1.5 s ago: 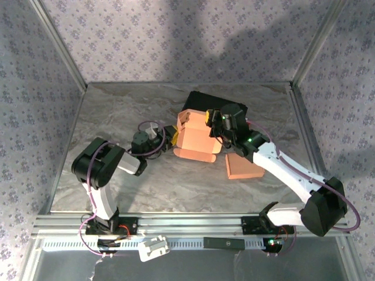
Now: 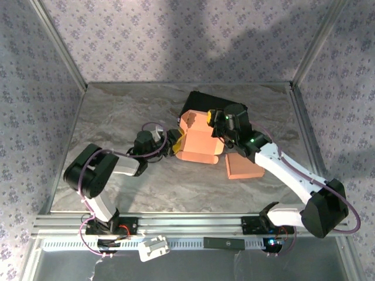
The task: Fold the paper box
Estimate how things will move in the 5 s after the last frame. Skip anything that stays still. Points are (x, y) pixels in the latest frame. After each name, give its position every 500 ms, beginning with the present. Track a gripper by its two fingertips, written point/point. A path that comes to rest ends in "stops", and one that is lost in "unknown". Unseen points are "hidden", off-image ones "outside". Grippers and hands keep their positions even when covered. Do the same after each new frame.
orange paper box with flaps: (200, 137) (191, 145) (182, 152) (173, 160) (174, 163) (177, 163) (178, 162) (180, 161) (183, 160) (185, 158) (187, 157)
robot's left gripper: (182, 143)/(184, 134) (153, 149)/(159, 139) (135, 154)/(142, 143) (132, 157)/(139, 146) (134, 157)/(141, 147) (137, 152)/(142, 145) (140, 154)/(142, 152) (145, 155)/(149, 154) (149, 156)/(153, 155) (152, 155)/(158, 155) (158, 155)/(163, 156)
robot's right gripper: (209, 114)/(209, 115) (199, 122)/(199, 123) (174, 132)/(174, 132) (169, 138)/(169, 138) (172, 142)/(172, 142) (174, 140)/(174, 140) (175, 140)/(175, 140) (175, 139)/(175, 139) (175, 137)/(175, 137) (176, 136)/(176, 137) (179, 135)/(179, 136)

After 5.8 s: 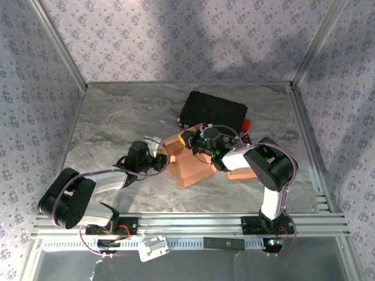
orange paper box with flaps: (190, 156) (189, 157) (187, 157) (185, 156) (184, 157) (180, 154) (176, 151) (174, 150) (175, 149) (175, 147) (175, 140)
robot's left gripper: (164, 154)/(170, 156) (166, 154)/(171, 156) (163, 151)/(169, 152) (164, 149)/(165, 149) (162, 148)/(162, 148) (155, 140)/(155, 140) (151, 137)/(152, 137) stops
robot's right gripper: (179, 135)/(179, 136) (178, 137)/(178, 137) (177, 137)/(177, 137) (177, 137)/(177, 137) (177, 138)/(178, 141) (194, 129)/(198, 135) (192, 136)/(198, 141) (194, 139)/(200, 143) (190, 134)/(195, 137) (185, 136)/(189, 138) (184, 136)/(188, 138)

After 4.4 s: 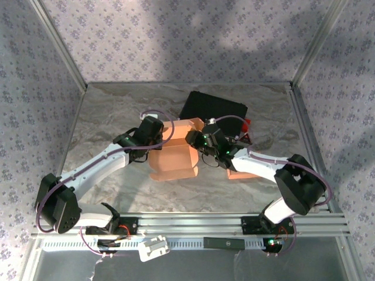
orange paper box with flaps: (175, 149) (175, 142) (174, 135) (177, 130) (178, 129) (178, 129) (179, 130) (180, 130) (181, 130) (182, 130) (183, 132)
robot's left gripper: (153, 137)/(154, 137) (152, 137)/(153, 137) (153, 128)/(153, 128) (165, 117)/(166, 117) (168, 117)/(169, 117) (169, 116)/(169, 117) (170, 117)/(170, 118) (171, 119)/(172, 119) (168, 118)/(168, 118) stops
robot's right gripper: (187, 136)/(191, 139) (183, 136)/(188, 138) (202, 119)/(208, 120) (212, 118)/(215, 118) (208, 116)/(210, 116) (206, 118)/(207, 117) (204, 116)/(206, 114) (197, 119)/(201, 117) (196, 116)/(200, 115) (199, 114)/(200, 114) (200, 114)/(204, 113)

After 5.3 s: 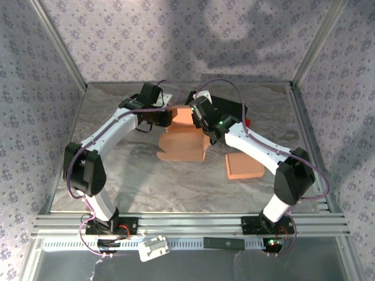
robot's left gripper: (169, 121)/(170, 121) (170, 121)/(171, 122) (170, 122)/(170, 122) (169, 121)/(170, 122) (170, 122)/(170, 122) (168, 125)/(172, 125) (170, 124)/(171, 124) (162, 120)/(175, 122) (161, 120)/(171, 122) (166, 121)/(168, 121) (163, 118)/(168, 119)
robot's right gripper: (201, 113)/(206, 112) (204, 112)/(205, 112) (203, 114)/(207, 113) (204, 120)/(206, 120) (205, 120)/(206, 120) (204, 124)/(205, 124) stops

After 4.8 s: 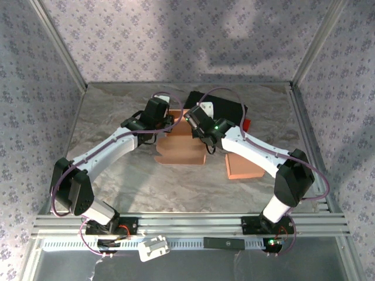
orange paper box with flaps: (182, 138) (179, 137) (182, 139) (184, 139) (187, 139) (189, 139) (166, 142) (175, 140) (183, 161) (180, 156) (176, 157)
robot's left gripper: (161, 118)/(170, 119) (165, 117)/(166, 117) (157, 118)/(169, 118) (148, 140)/(158, 136) (166, 162)/(174, 156) (174, 157)/(175, 156) (161, 145)/(161, 145) (160, 137)/(160, 137) (174, 144)/(174, 144) (175, 137)/(175, 137) (178, 140)/(179, 142)
robot's right gripper: (203, 126)/(204, 126) (201, 126)/(202, 126) (204, 128)/(205, 128) (209, 131)/(210, 131) (210, 134)/(211, 134) (209, 136)/(209, 137) (197, 138)/(208, 141) (210, 130)/(220, 132) (218, 138)/(228, 141) stops

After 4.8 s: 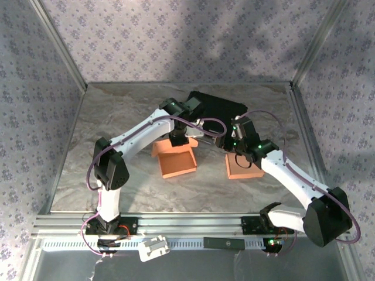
robot's left gripper: (177, 139)/(177, 140) (181, 140)/(181, 144) (180, 119)/(189, 140) (141, 149)/(162, 155) (142, 152)/(162, 156) (150, 147)/(163, 150) (156, 148)/(161, 149) (156, 148)/(161, 149) (154, 148)/(159, 149) (156, 148)/(156, 148) (158, 144)/(158, 144)
robot's right gripper: (218, 140)/(227, 142) (218, 141)/(227, 143) (217, 141)/(226, 143) (206, 144)/(219, 141) (197, 148)/(208, 142) (196, 145)/(202, 141) (195, 145)/(198, 143) (194, 143)/(196, 142) stops

